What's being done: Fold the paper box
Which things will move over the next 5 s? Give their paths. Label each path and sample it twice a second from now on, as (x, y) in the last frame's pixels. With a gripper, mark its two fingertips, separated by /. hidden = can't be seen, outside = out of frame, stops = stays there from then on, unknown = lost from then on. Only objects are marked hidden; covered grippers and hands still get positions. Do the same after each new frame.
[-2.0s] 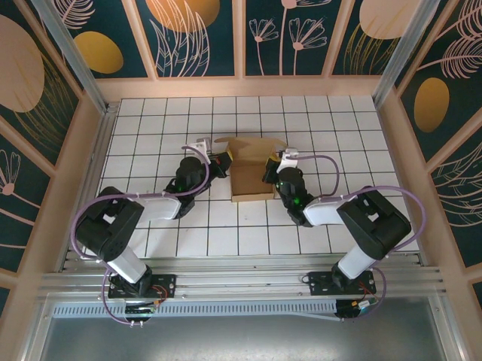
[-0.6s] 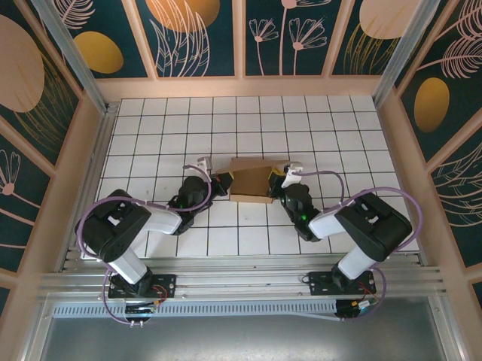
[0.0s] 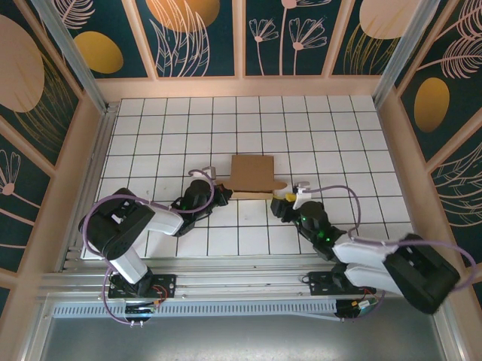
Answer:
robot's left gripper: (230, 187)/(230, 187) (227, 193)/(232, 192) (216, 196)/(224, 195) (207, 164)/(221, 158) (225, 178)/(229, 177) (222, 180)/(226, 179) (220, 185)/(229, 182) (226, 183)/(231, 181) (213, 176)/(225, 172) (218, 182)/(231, 175) (235, 179)/(241, 171)
robot's right gripper: (274, 197)/(286, 195) (287, 184)/(303, 181) (275, 163)/(291, 168) (270, 174)/(280, 177) (270, 177)/(279, 179) (267, 179)/(276, 180) (264, 173)/(275, 174) (264, 176)/(273, 178) (265, 173)/(273, 175) (271, 170)/(273, 171) (272, 170)/(274, 171)

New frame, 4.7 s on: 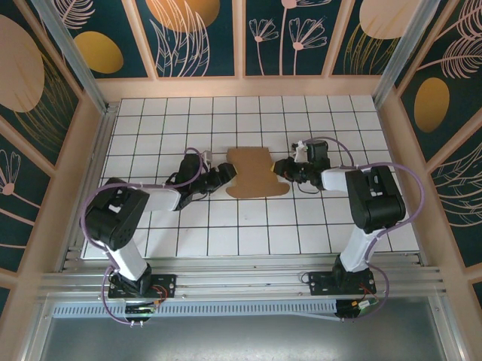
brown cardboard box: (254, 174) (250, 168) (247, 163) (244, 160) (242, 159) (240, 157) (245, 160) (245, 159) (243, 155) (256, 142) (282, 151)
robot's left gripper: (225, 179)/(236, 171) (237, 178)/(241, 171) (235, 168)/(238, 160) (231, 167)/(234, 158) (230, 165)/(232, 154) (200, 145)/(208, 131) (187, 151)/(205, 140) (198, 159)/(214, 150) (199, 164)/(215, 155) (196, 155)/(212, 146) (192, 150)/(208, 142)
robot's right gripper: (273, 169)/(275, 171) (272, 169)/(275, 171) (259, 162)/(279, 148) (252, 187)/(257, 162) (251, 173)/(253, 160) (256, 173)/(257, 163) (260, 169)/(265, 154) (269, 170)/(274, 156) (267, 162)/(267, 161) (276, 143)/(276, 143) (292, 142)/(292, 142)

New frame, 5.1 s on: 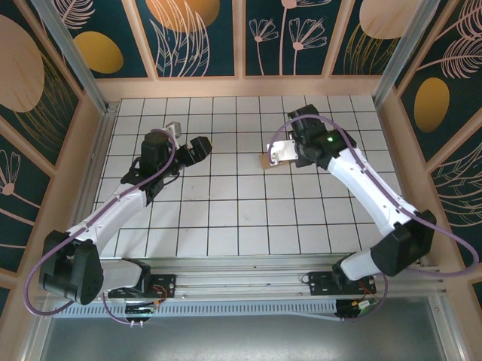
brown cardboard box: (288, 153) (291, 165) (294, 162) (294, 162) (294, 162) (294, 162) (293, 161) (288, 162) (276, 156) (276, 157) (280, 158)
robot's left gripper: (193, 150)/(209, 142) (193, 152)/(209, 145) (193, 154)/(210, 150) (228, 154)/(244, 165) (245, 150)/(257, 171) (256, 144)/(267, 165) (259, 147)/(267, 158) (263, 147)/(263, 147) (255, 136)/(255, 136) (257, 137)/(257, 137) (259, 139)/(259, 139)
robot's right gripper: (297, 146)/(297, 146) (287, 156)/(287, 155) (274, 154)/(271, 146) (292, 136)/(294, 122) (325, 140)/(330, 127) (324, 143)/(327, 132) (317, 140)/(318, 137) (311, 148)/(312, 146) (300, 148)/(300, 147) (296, 148)/(300, 145) (295, 138)/(314, 133)

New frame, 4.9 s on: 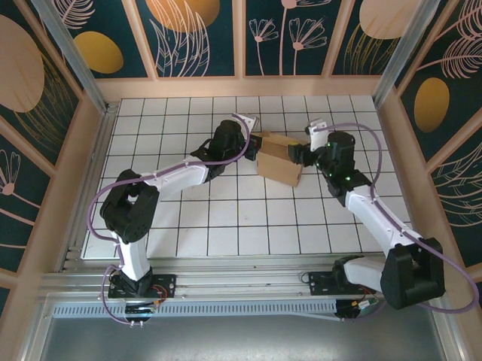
brown cardboard box: (279, 159) (283, 153) (285, 148) (286, 147) (286, 147) (287, 147) (281, 146) (271, 146) stops
robot's left gripper: (260, 139)/(260, 139) (258, 140)/(258, 140) (260, 140)/(260, 140) (261, 140)/(261, 140) (262, 139)/(262, 139) (262, 139)/(262, 139) (260, 139)/(260, 139) (247, 127)/(247, 127) (244, 128)/(244, 128) stops
robot's right gripper: (291, 143)/(310, 137) (310, 143)/(328, 141) (315, 132)/(326, 123) (310, 121)/(317, 110) (303, 117)/(306, 108) (303, 119)/(305, 113) (301, 119)/(301, 119) (296, 128)/(296, 128) (293, 132)/(293, 131) stops

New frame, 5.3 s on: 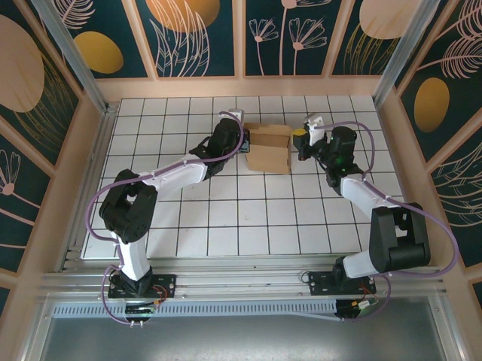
robot's left gripper: (244, 132)/(244, 132) (246, 135)/(246, 135) (250, 138)/(250, 138) stops
robot's right gripper: (292, 133)/(293, 133) (295, 135)/(295, 135) (299, 135)/(299, 135) (298, 140)/(298, 140) (297, 141)/(297, 141) (296, 144)/(296, 144) stops

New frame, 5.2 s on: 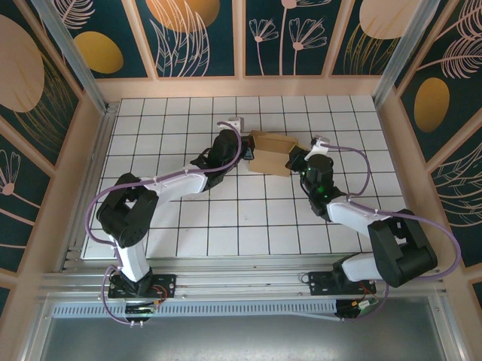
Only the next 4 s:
robot's left gripper: (251, 141)/(251, 141) (250, 143)/(250, 143) (250, 145)/(250, 145) (253, 145)/(253, 145) (254, 145)/(254, 145) (255, 145)/(255, 145) (253, 148)/(258, 149) (248, 169)/(254, 170) (238, 144)/(249, 139)
robot's right gripper: (295, 149)/(295, 149) (295, 149)/(295, 149) (294, 152)/(294, 152) (287, 167)/(297, 169) (302, 141)/(313, 149) (294, 138)/(304, 152) (294, 142)/(302, 153) (295, 140)/(303, 152) (294, 138)/(302, 149)

